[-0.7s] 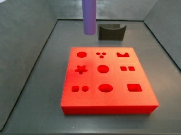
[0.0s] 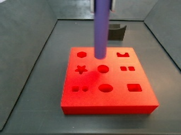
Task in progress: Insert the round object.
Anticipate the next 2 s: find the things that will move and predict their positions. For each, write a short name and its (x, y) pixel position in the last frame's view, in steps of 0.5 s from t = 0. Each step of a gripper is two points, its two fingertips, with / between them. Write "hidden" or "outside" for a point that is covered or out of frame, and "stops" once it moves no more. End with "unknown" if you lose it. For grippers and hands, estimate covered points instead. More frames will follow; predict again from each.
purple cylinder: (102, 25) (109, 36) (107, 45) (105, 54) (104, 62)
robot gripper: (93, 13)/(112, 12) (102, 25)/(120, 24) (102, 34)/(118, 34) (100, 43)/(115, 43) (100, 52)/(114, 52)

